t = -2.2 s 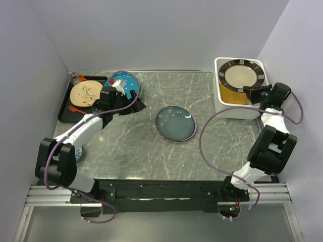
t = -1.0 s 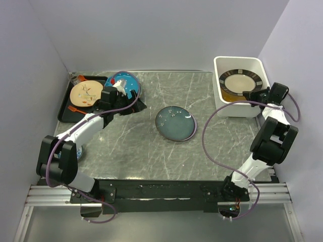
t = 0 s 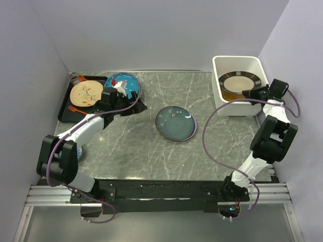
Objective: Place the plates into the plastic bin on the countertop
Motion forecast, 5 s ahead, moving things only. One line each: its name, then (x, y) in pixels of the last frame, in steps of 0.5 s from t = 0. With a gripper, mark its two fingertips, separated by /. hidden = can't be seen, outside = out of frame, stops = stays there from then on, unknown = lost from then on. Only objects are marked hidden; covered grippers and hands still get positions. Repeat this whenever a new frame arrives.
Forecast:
cream plate with dark striped rim: (240, 83) (238, 79) (236, 73) (231, 73) (234, 75) (236, 72) (235, 71) (235, 68) (239, 62) (237, 67) (235, 72)
robot's right gripper: (243, 92)/(243, 92) (242, 88)/(242, 88) (240, 83)/(240, 84) (235, 84)/(235, 85) (238, 86)/(238, 87) (239, 83)/(239, 84) (239, 82)/(239, 82) (239, 80)/(239, 81) (243, 73)/(243, 74) (237, 81)/(237, 82) (237, 84)/(237, 85)

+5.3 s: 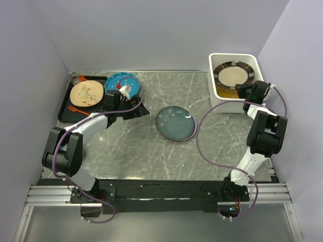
cream plate with dark striped rim: (234, 75) (233, 78) (232, 80) (232, 81) (231, 83) (230, 86) stops
robot's left gripper: (137, 116)/(149, 113) (137, 116)/(149, 113) (137, 116)/(149, 113) (138, 116)/(150, 113) (138, 116)/(150, 114) (139, 116)/(151, 114) (141, 116)/(153, 114) (146, 119)/(158, 117) (148, 122)/(159, 121) (153, 122)/(160, 121) (158, 122)/(160, 122)
robot's right gripper: (237, 85)/(237, 86) (236, 87)/(236, 87) (237, 86)/(237, 89) (236, 84)/(237, 90) (235, 85)/(237, 94) (236, 84)/(238, 93) (237, 70)/(239, 79) (231, 65)/(233, 73) (216, 77)/(220, 83) (204, 88)/(209, 93) (200, 95)/(205, 101)

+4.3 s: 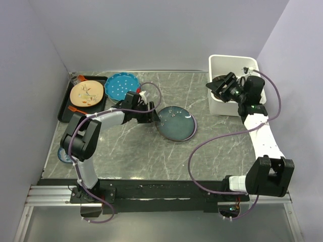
dark teal floral plate: (175, 124) (175, 124) (175, 123) (172, 123) (170, 123) (167, 121) (166, 116) stops
robot's left gripper: (151, 122)/(160, 121) (156, 122)/(160, 122) (159, 121)/(160, 120) (159, 119)/(160, 119) (155, 117)/(156, 117) (152, 115)/(153, 115) (150, 111)/(151, 111) stops
robot's right gripper: (207, 84)/(212, 90) (202, 94)/(207, 100) (198, 101)/(203, 106) (195, 108)/(200, 113) (193, 112)/(198, 117) (189, 115)/(193, 120) (184, 119)/(189, 124) (183, 119)/(187, 124) (177, 121)/(180, 124) (177, 123)/(178, 124) (177, 123)/(177, 123)

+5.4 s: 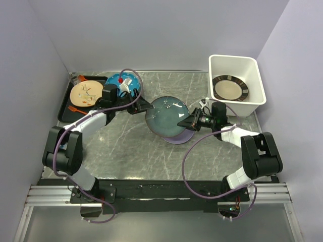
dark teal floral plate: (168, 116) (168, 116) (170, 116) (171, 115) (176, 104) (185, 92) (194, 81) (201, 73) (210, 67) (219, 64) (227, 62)
robot's left gripper: (147, 110)/(153, 106) (142, 108)/(151, 104) (133, 106)/(145, 101) (129, 108)/(142, 103) (130, 110)/(142, 105) (130, 112)/(143, 107) (130, 113)/(143, 108) stops
robot's right gripper: (178, 124)/(178, 124) (179, 123)/(179, 124) (180, 124)/(181, 125) (182, 122)/(182, 123) (186, 112)/(187, 112) (195, 101)/(195, 102) (202, 91)/(202, 92) (207, 85)/(208, 86) (217, 78)/(217, 79) (223, 77)/(223, 77) (230, 75)/(230, 75)

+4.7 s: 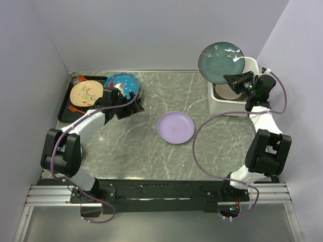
dark teal floral plate: (222, 63) (229, 62) (233, 66) (234, 71) (233, 75) (232, 76) (231, 81) (231, 81) (231, 82) (230, 84) (230, 87)
robot's right gripper: (225, 76)/(225, 76) (230, 75)/(231, 76) (235, 77)/(235, 78) (235, 82)/(235, 83) (233, 87)/(233, 87) (232, 86)/(232, 87) (231, 87)/(232, 90) (233, 84)/(234, 89) (232, 86)/(235, 93) (232, 89)/(236, 98) (232, 93)/(239, 103)

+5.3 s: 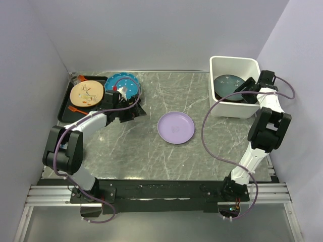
robot's left gripper: (133, 118)/(146, 114) (133, 119)/(146, 114) (133, 119)/(146, 114) (139, 121)/(152, 117) (145, 123)/(157, 121) (150, 124)/(161, 123) (155, 126)/(160, 125) (158, 127)/(160, 127) (159, 127)/(159, 127) (157, 126)/(157, 126) (156, 121)/(156, 121)
robot's right gripper: (235, 94)/(242, 103) (240, 84)/(249, 93) (229, 70)/(239, 79) (211, 68)/(223, 75) (199, 77)/(210, 83) (190, 90)/(201, 95) (189, 94)/(200, 99) (188, 96)/(200, 101) (188, 99)/(199, 104) (188, 101)/(199, 105) (187, 102)/(198, 107)

